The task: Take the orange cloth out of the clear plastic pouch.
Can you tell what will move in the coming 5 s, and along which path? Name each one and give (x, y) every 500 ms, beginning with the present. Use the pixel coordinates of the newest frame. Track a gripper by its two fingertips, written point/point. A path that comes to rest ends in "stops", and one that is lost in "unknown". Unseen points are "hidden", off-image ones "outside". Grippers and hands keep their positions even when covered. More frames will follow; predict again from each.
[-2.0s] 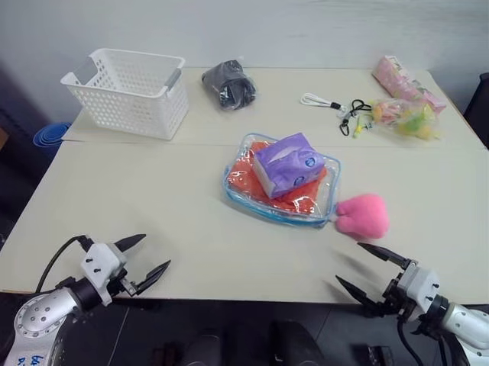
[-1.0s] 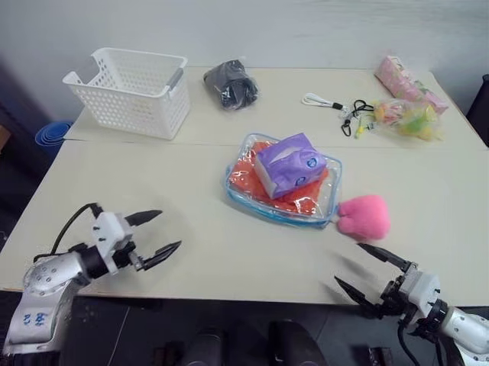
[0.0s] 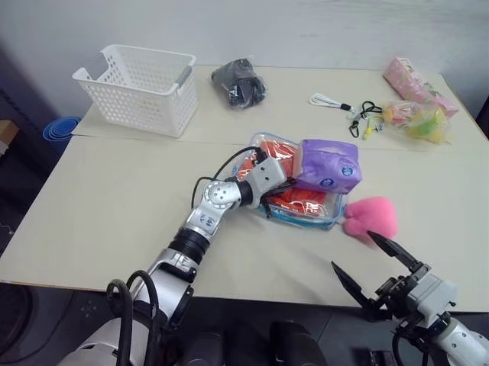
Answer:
purple tissue pack: (327, 166) (330, 169) (329, 168) (327, 165) (196, 150) (115, 184) (110, 188) stops
clear plastic pouch with blue trim: (292, 181) (292, 181) (292, 181) (290, 181) (284, 180) (293, 181) (289, 181) (288, 181) (288, 180) (289, 180) (298, 191)
orange cloth: (287, 178) (287, 178) (287, 178) (284, 178) (279, 176) (287, 178) (284, 177) (283, 177) (284, 177) (284, 176) (290, 187)
left gripper: (298, 178)/(299, 181) (283, 169)/(290, 193) (319, 170)/(322, 186) (340, 170)/(340, 179) (194, 152)/(200, 158) (130, 181)/(138, 190) (198, 169)/(204, 203) (243, 179)/(243, 204) (252, 188)/(251, 203) (250, 194)/(249, 201) (259, 217)/(260, 220)
right gripper: (367, 230)/(331, 262) (367, 239)/(332, 268) (381, 242)/(343, 272) (394, 239)/(353, 266) (343, 221)/(316, 262) (319, 232)/(307, 276) (349, 246)/(332, 285) (372, 256)/(346, 294) (378, 254)/(348, 290) (375, 251)/(346, 287) (382, 252)/(354, 289)

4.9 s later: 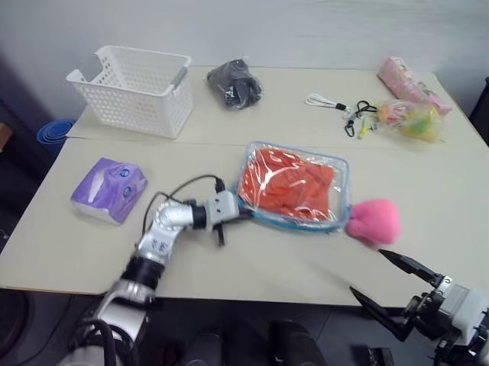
clear plastic pouch with blue trim: (294, 188) (307, 201) (304, 202) (302, 203) (300, 202) (290, 202) (284, 203) (282, 203) (282, 202) (285, 199) (288, 197)
orange cloth: (287, 184) (299, 198) (296, 199) (294, 200) (292, 198) (283, 198) (279, 199) (276, 200) (277, 199) (279, 196) (283, 194)
pink plush keychain: (374, 221) (392, 228) (391, 227) (390, 224) (392, 209) (342, 238) (299, 255) (295, 264) (300, 269) (313, 265) (320, 266)
left gripper: (254, 212)/(254, 216) (274, 229)/(276, 234) (264, 221)/(268, 235) (247, 218)/(249, 241) (244, 216)/(246, 252) (244, 221)/(249, 259) (241, 224)/(244, 262) (236, 224)/(238, 263) (242, 230)/(241, 271) (290, 227)/(289, 267) (318, 239)/(318, 266)
right gripper: (378, 249)/(349, 286) (395, 257)/(369, 294) (403, 240)/(376, 270) (412, 217)/(387, 239) (406, 210)/(395, 223) (357, 239)/(354, 251) (315, 246)/(308, 271) (330, 225)/(326, 261) (326, 211)/(329, 242) (331, 218)/(333, 228) (335, 222)/(337, 224)

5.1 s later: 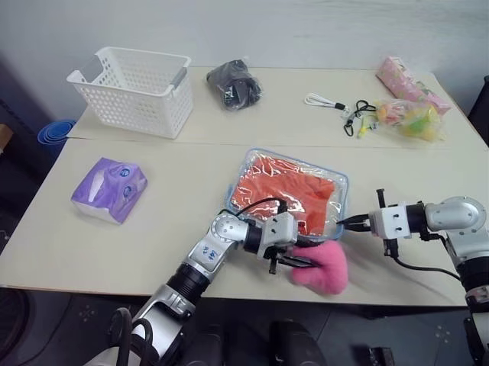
clear plastic pouch with blue trim: (289, 197) (307, 198) (306, 200) (311, 201) (311, 201) (311, 201) (311, 201) (310, 201) (309, 200) (320, 197) (318, 196)
orange cloth: (283, 194) (300, 194) (300, 195) (304, 197) (304, 197) (304, 197) (304, 197) (303, 197) (302, 194) (313, 194) (309, 192)
pink plush keychain: (321, 267) (267, 246) (202, 198) (216, 193) (216, 193) (218, 193) (212, 190) (215, 190) (219, 190) (240, 197) (239, 201)
left gripper: (321, 243)/(321, 265) (263, 233)/(262, 241) (197, 192)/(197, 196) (222, 167)/(221, 204) (275, 202)/(266, 235) (275, 211)/(273, 220) (265, 191)/(261, 212) (266, 195)/(259, 218) (268, 203)/(267, 208) (291, 195)/(291, 199) (291, 199)/(291, 203)
right gripper: (336, 223)/(338, 225) (351, 230)/(352, 232) (353, 233)/(355, 235) (376, 228)/(365, 256) (373, 239)/(348, 275) (374, 248)/(348, 284) (381, 246)/(353, 286) (376, 243)/(346, 283) (363, 245)/(335, 282) (325, 224)/(300, 249) (332, 207)/(305, 218)

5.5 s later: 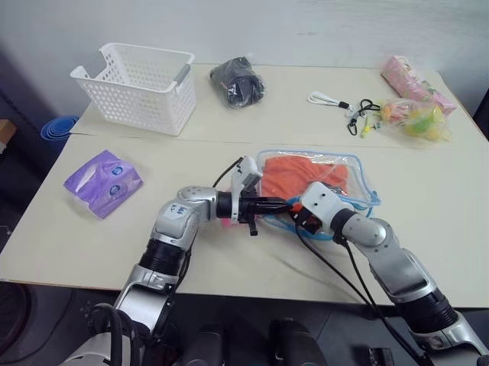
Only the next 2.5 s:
purple tissue pack: (105, 184) (105, 184) (105, 184) (105, 184) (104, 184) (95, 189)
clear plastic pouch with blue trim: (316, 194) (315, 191) (309, 185) (305, 191) (307, 193) (298, 191)
orange cloth: (304, 189) (309, 197) (329, 225) (449, 172) (422, 227) (419, 230)
pink plush keychain: (238, 206) (241, 203) (237, 198) (231, 201) (228, 200) (195, 200)
left gripper: (292, 204)/(292, 207) (292, 190)/(292, 194) (279, 176)/(280, 180) (276, 197)/(277, 200) (271, 207)/(272, 212) (220, 208)/(225, 243)
right gripper: (340, 188)/(311, 185) (324, 194)/(316, 196) (318, 226)/(314, 230) outside (435, 238)/(432, 255) (401, 243)/(381, 283)

